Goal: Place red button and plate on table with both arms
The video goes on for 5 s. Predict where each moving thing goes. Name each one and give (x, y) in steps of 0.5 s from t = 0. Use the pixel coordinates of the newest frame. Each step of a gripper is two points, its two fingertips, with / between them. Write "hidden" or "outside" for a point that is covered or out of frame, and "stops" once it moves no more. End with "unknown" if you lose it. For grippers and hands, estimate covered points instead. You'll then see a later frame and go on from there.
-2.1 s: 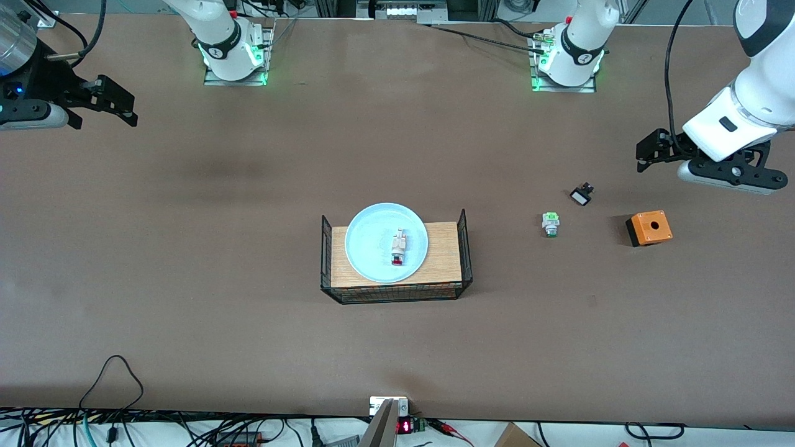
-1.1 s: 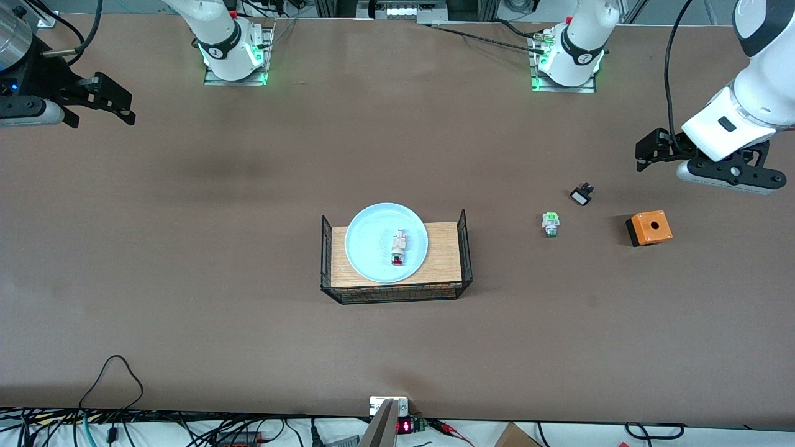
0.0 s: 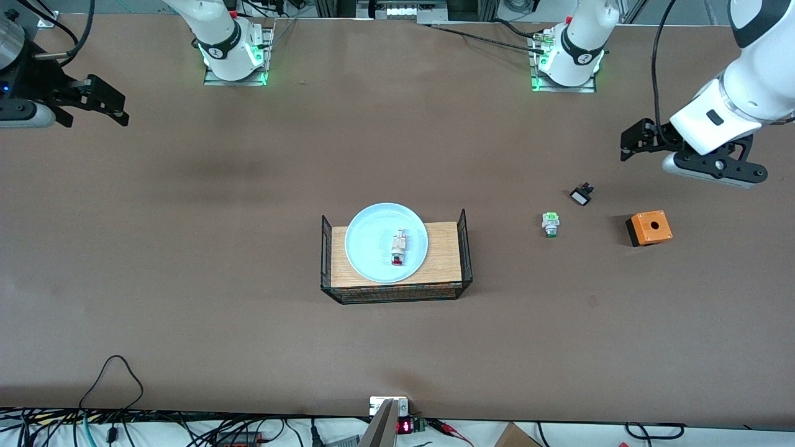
red push button: (399, 247) (399, 247) (399, 247) (399, 247) (399, 247) (396, 248) (401, 241) (478, 251) hidden (609, 284) (607, 282)
robot's left gripper: (622, 157)/(670, 167) (499, 153)/(546, 157) (386, 187)/(429, 193) (363, 215)/(402, 219) (376, 244)/(415, 247) (375, 240)/(407, 244) (384, 239)/(398, 240) (465, 231)/(481, 232) (569, 267)/(584, 268) (595, 279)/(608, 282) (602, 277)/(614, 279)
robot's right gripper: (74, 123)/(125, 122) (66, 124)/(118, 123) (67, 124)/(118, 124) (66, 124)/(118, 124) (65, 124)/(117, 124) (61, 124)/(113, 124) (62, 125)/(113, 125) (76, 126)/(128, 123) (125, 130)/(175, 121) (233, 131)/(277, 111) (314, 148)/(346, 123)

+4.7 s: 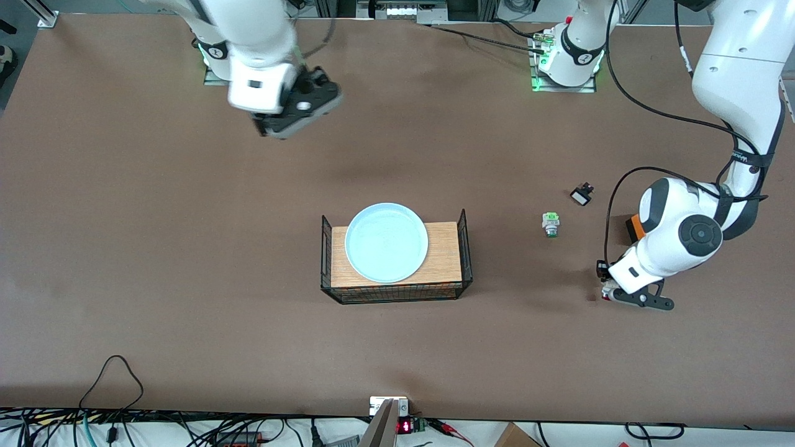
light blue plate: (386, 242) (386, 242) (386, 242) (386, 242) (386, 242) (382, 244) (382, 245) (390, 240) (364, 231) (281, 232) (207, 233)
robot's left gripper: (602, 279)/(615, 282) (599, 275)/(612, 278) (592, 270)/(624, 278) (588, 268)/(624, 278) (602, 249)/(643, 258) (619, 232)/(665, 238) (640, 198)/(689, 203) (642, 177)/(691, 181) (641, 162)/(690, 166) stops
robot's right gripper: (280, 135)/(319, 112) (331, 171)/(358, 142) (366, 208)/(383, 177) (379, 220)/(391, 191) (382, 223)/(390, 199) (385, 219)/(389, 207) (391, 213)/(391, 212) (401, 206)/(401, 206) (391, 184)/(391, 184) (309, 180)/(309, 179) (220, 193)/(221, 192)

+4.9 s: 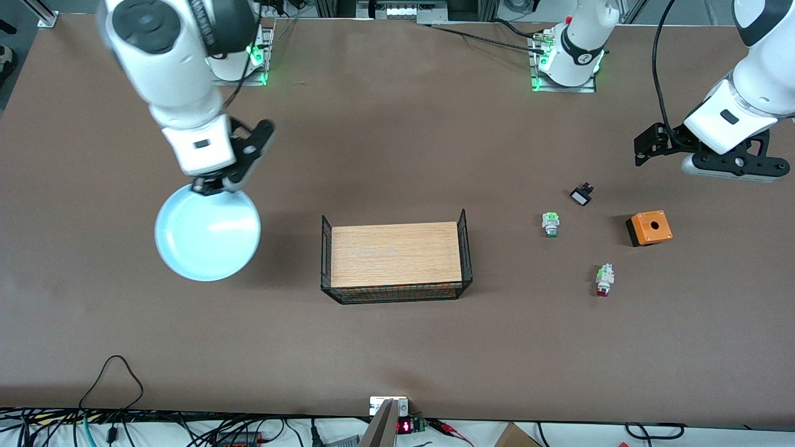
robot's right gripper: (229, 190)/(229, 189) (198, 211)/(199, 210) (213, 216)/(213, 216) (226, 221)/(227, 220) (224, 227)/(232, 222) (185, 237)/(219, 223) (161, 219)/(200, 207) (109, 192)/(153, 188) (84, 168)/(130, 168) (80, 160)/(128, 160) (78, 154)/(126, 156)

